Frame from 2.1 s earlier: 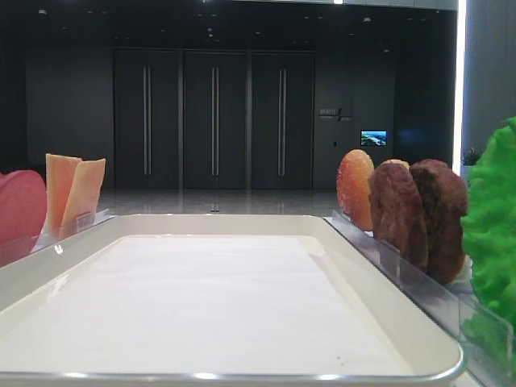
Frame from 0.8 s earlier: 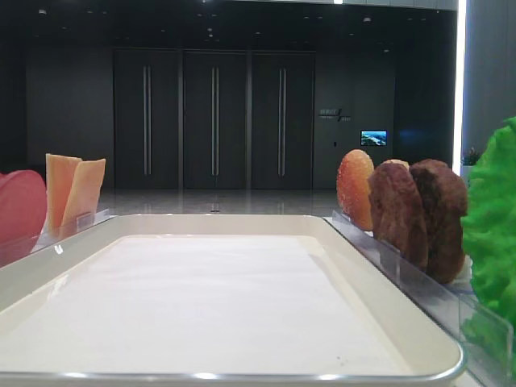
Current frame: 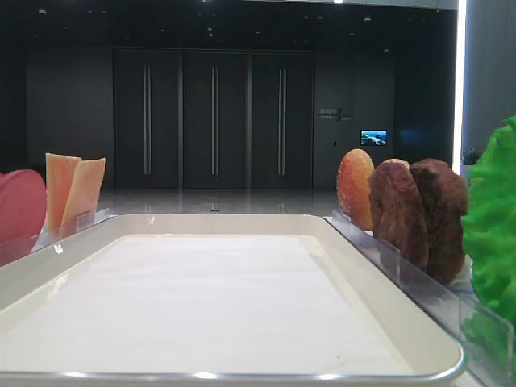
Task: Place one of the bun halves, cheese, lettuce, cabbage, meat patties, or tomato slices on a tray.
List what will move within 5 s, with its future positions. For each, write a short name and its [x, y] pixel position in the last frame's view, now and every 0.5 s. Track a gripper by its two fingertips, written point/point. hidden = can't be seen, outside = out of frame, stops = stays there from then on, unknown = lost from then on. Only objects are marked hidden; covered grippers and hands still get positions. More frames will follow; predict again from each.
toasted bottom bun half: hidden hidden hidden hidden hidden hidden hidden hidden [7, 130] [56, 83] [107, 91]
robot's left gripper: outside outside outside outside outside outside outside outside outside [27, 105]/[52, 101] [97, 105]/[122, 82]

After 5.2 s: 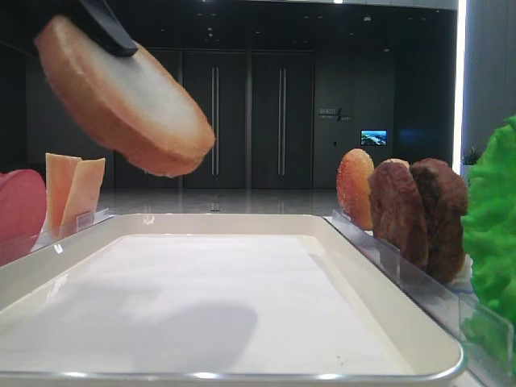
toasted bottom bun half: [123, 100] [151, 118] [172, 161] [189, 200] [198, 228] [197, 247] [190, 255] [183, 263] [172, 287] [166, 298] [166, 298]
robot's left gripper: [144, 111]/[167, 82] [171, 118]/[190, 95] [207, 183]/[225, 161] [231, 225]/[247, 205] [244, 254]/[260, 234] [243, 278]/[259, 258] [219, 309]/[280, 235] [194, 328]/[266, 251] [122, 300]/[205, 242] [37, 180]/[113, 148] outside

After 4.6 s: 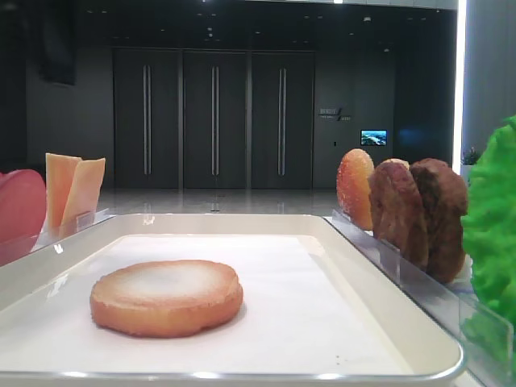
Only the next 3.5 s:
robot's left gripper: outside/[51, 119] outside outside outside stops

